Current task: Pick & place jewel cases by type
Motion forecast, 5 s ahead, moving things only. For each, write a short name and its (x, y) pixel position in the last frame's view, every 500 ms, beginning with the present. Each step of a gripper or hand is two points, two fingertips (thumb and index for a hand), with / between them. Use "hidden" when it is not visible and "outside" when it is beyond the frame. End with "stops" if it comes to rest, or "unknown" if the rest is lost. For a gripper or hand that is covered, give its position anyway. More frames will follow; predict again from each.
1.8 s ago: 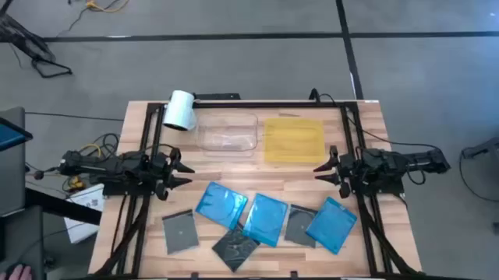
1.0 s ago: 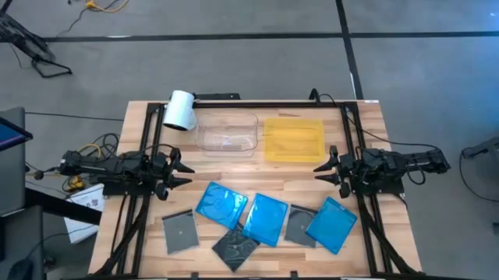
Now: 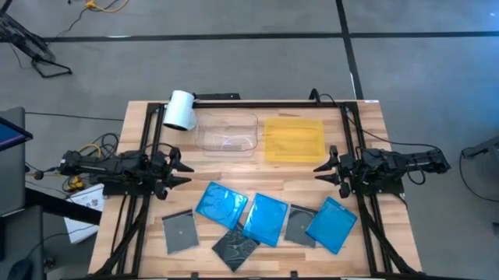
robot's left gripper: (194, 172)/(192, 179) (192, 168)/(189, 176) (196, 171)/(193, 179) (223, 200)/(220, 208) (224, 220)/(222, 229) (220, 224)/(219, 232) (217, 221)/(215, 228) (216, 217)/(215, 224) stops
robot's right gripper: (315, 177)/(313, 172) (320, 169)/(318, 164) (328, 162)/(327, 156) (307, 175)/(306, 170) (290, 189)/(288, 184) (269, 200)/(267, 194) (253, 202)/(252, 197) (248, 199)/(247, 194) (247, 193)/(247, 188) (244, 187)/(245, 183) (242, 185)/(243, 181)

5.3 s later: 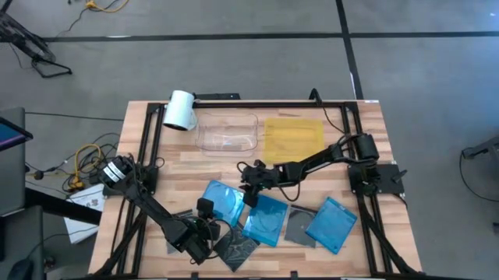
robot's left gripper: (215, 216)/(214, 223) (215, 216)/(214, 223) (216, 214)/(215, 221) (216, 211)/(216, 218) (217, 210)/(216, 217) (218, 205)/(218, 212) (218, 204)/(217, 207) (218, 204)/(218, 206) (220, 204)/(220, 206) (223, 204)/(223, 205) (224, 203)/(224, 204)
robot's right gripper: (239, 186)/(241, 182) (241, 187)/(242, 183) (241, 189)/(242, 185) (242, 191)/(243, 187) (242, 192)/(243, 188) (244, 194)/(244, 190) (244, 194)/(244, 190) (244, 191)/(245, 187) (251, 178)/(252, 174) (256, 177)/(258, 172) (264, 176)/(266, 172)

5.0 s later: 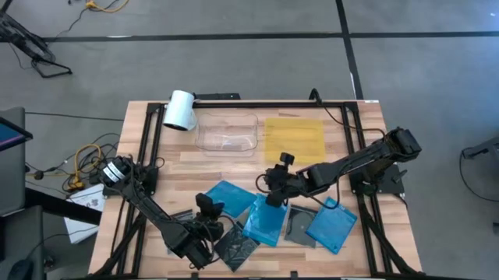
blue Blu-ray case: (229, 200) (231, 193) (232, 188) (232, 184) (248, 191) (271, 185) (281, 163) (255, 141) (235, 127) (227, 126) (225, 131)
robot's left gripper: (224, 203)/(224, 204) (225, 198)/(226, 199) (224, 192)/(224, 194) (223, 190)/(224, 191) (239, 195)/(240, 196) (261, 187)/(261, 188) (271, 164)/(271, 165) (245, 138)/(245, 139) (227, 125)/(227, 127) (223, 129)/(223, 130) (222, 131)/(222, 132)
robot's right gripper: (264, 176)/(266, 172) (278, 170)/(280, 165) (293, 168)/(296, 164) (307, 171)/(310, 166) (313, 175)/(316, 170) (321, 188)/(323, 183) (323, 201)/(325, 195) (323, 200)/(325, 194) (322, 198)/(324, 193) stops

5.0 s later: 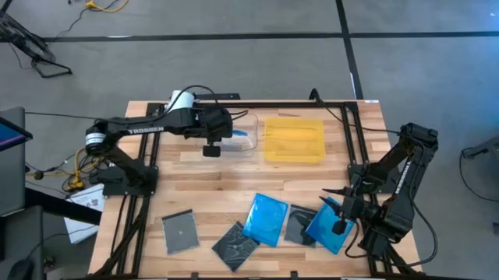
blue Blu-ray case: (225, 131) (223, 135) (224, 137) stops
passerby's hand: outside outside (468, 243)/(463, 250) (422, 126)/(419, 132) (351, 79)/(351, 86) (284, 69)/(286, 78) (216, 37)/(221, 43) (205, 36)/(213, 42) outside outside outside

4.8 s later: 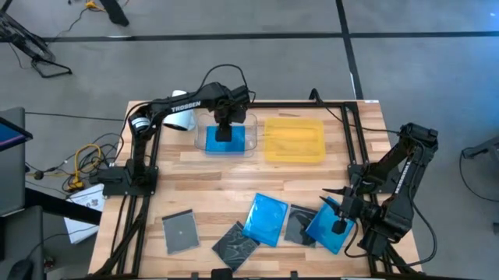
robot's left gripper: (226, 125)/(226, 132) (234, 114)/(234, 121) (237, 135)/(235, 143) (232, 179)/(229, 187) (224, 199)/(222, 208) (199, 209)/(200, 217) (163, 226)/(166, 233) (159, 232)/(161, 240) stops
robot's right gripper: (321, 195)/(323, 190) (321, 195)/(323, 190) (319, 195)/(321, 190) (306, 207)/(307, 202) (296, 209)/(297, 203) (288, 208)/(288, 203) (287, 206)/(287, 201) (284, 200)/(284, 195) stops

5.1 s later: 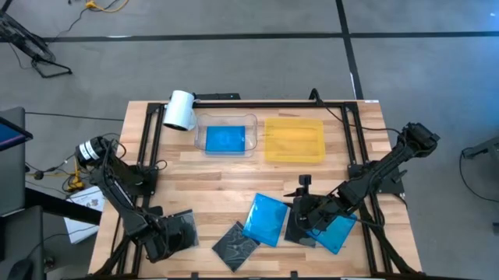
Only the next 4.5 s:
gray CD jewel case: (180, 232) (188, 228) (196, 224) (205, 219) (215, 211) stops
robot's left gripper: (161, 234)/(162, 242) (166, 233)/(167, 240) (176, 228)/(177, 235) (193, 220)/(194, 227) (196, 215)/(197, 222) (194, 211)/(197, 218) stops
robot's right gripper: (284, 202)/(284, 197) (277, 206)/(277, 201) (260, 196)/(260, 192) (247, 202)/(247, 199) (244, 194)/(245, 191) (234, 202)/(235, 200) (233, 201)/(234, 199) (233, 200)/(234, 199) (232, 201)/(236, 196) (227, 204)/(232, 199)

